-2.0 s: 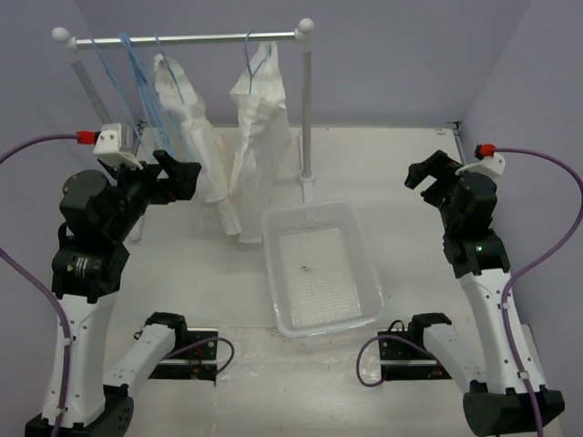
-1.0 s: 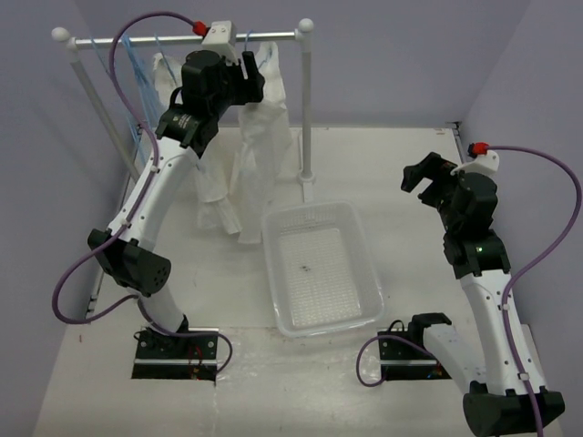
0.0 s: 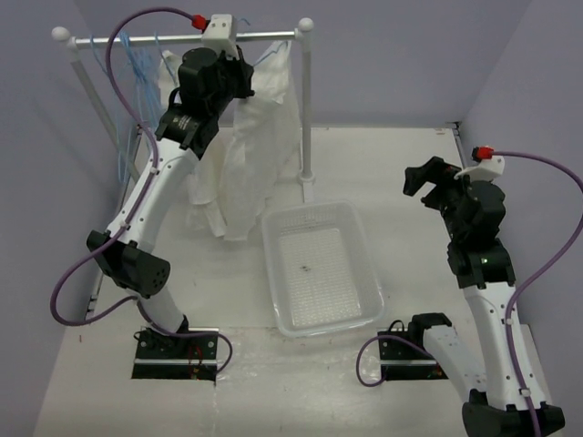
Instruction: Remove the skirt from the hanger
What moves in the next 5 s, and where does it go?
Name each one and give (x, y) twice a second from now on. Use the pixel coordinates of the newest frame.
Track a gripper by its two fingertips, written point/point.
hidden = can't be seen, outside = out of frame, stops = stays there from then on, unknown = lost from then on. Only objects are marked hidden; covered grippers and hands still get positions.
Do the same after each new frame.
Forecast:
white skirt: (260, 141) (254, 165) (256, 198) (261, 200) (253, 212) (225, 260) (224, 274) (227, 277) stops
blue wire hanger: (251, 87) (248, 114) (247, 158) (249, 161) (252, 161) (243, 177) (241, 166) (229, 125) (206, 126) (135, 144) (116, 163)
robot's left gripper: (252, 68)/(252, 68) (243, 83)/(243, 83) (245, 141)/(245, 141) (235, 138)/(235, 138) (243, 140)/(243, 140) (239, 181)/(239, 181) (229, 142)/(229, 142) (224, 101)/(224, 101) (217, 97)/(217, 97) (111, 115)/(111, 115) (103, 136)/(103, 136)
robot's right gripper: (409, 168)/(442, 179) (385, 177)/(417, 179) (337, 207)/(365, 190) (292, 261)/(309, 227) (299, 255)/(319, 220) (305, 218)/(326, 186) (303, 206)/(328, 180) (318, 205)/(347, 187) (324, 200)/(355, 184) (320, 204)/(350, 188) (316, 208)/(345, 191)

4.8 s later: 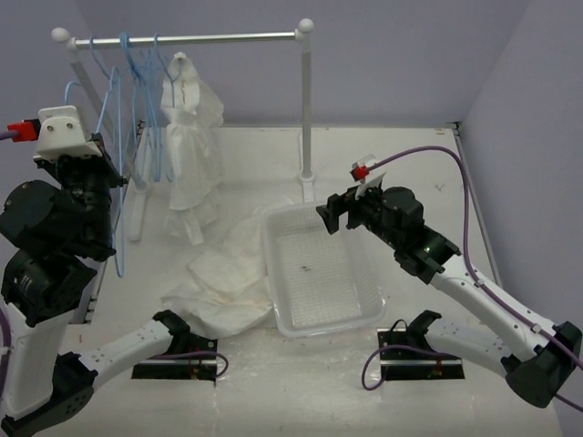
blue wire hanger: (111, 162) (125, 166) (126, 142) (115, 109) (113, 81) (123, 84) (131, 95) (133, 106) stops
robot's left gripper: (99, 132)/(99, 132) (121, 134)/(121, 134) (120, 122)/(120, 122) (112, 100)/(112, 100) (106, 65)/(106, 65) (113, 85)/(114, 85) (86, 87)/(125, 82) (86, 102)/(132, 94) (119, 117)/(155, 114) (125, 111)/(149, 109) (136, 107)/(136, 107)
robot's right gripper: (317, 207)/(347, 190) (318, 208)/(348, 192) (320, 207)/(350, 191) (322, 205)/(354, 190) (321, 201)/(352, 187) (321, 196)/(352, 182) (320, 196)/(351, 181) (322, 195)/(353, 180) (324, 197)/(355, 183) stops

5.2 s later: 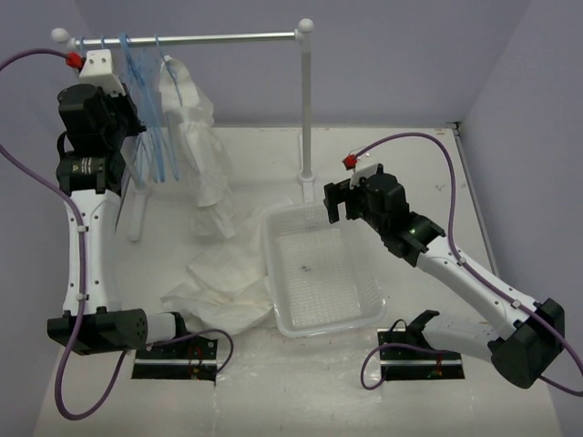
robot's left gripper: (134, 106)/(134, 106) (119, 96)/(119, 96) (120, 96)/(120, 96) (109, 112)/(144, 105) (123, 105)/(162, 100) (141, 122)/(175, 116) (144, 121)/(165, 117) (145, 126)/(157, 122) (139, 127)/(150, 123) (143, 128)/(146, 127) (147, 125)/(147, 125)

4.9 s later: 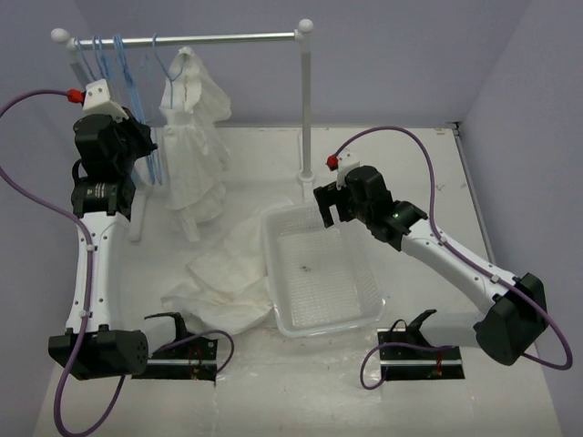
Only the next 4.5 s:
blue wire hanger: (133, 105) (137, 98) (141, 95) (126, 97) (135, 93) (142, 97) (146, 101) (151, 104) (156, 106) (159, 106)
robot's left gripper: (147, 127)/(147, 127) (145, 115)/(145, 115) (143, 108)/(143, 108) (119, 115)/(119, 115) (128, 108)/(128, 108) (137, 112)/(137, 112) (127, 127)/(158, 122) (104, 150)/(146, 138) (127, 194)/(165, 185) (147, 207)/(183, 202)
robot's right gripper: (321, 210)/(351, 195) (321, 209)/(350, 194) (321, 209)/(350, 194) (320, 207)/(350, 192) (319, 209)/(349, 194) (320, 212)/(349, 196) (319, 211)/(348, 196) (334, 189)/(369, 180) (361, 196)/(396, 199) (362, 200)/(396, 203)

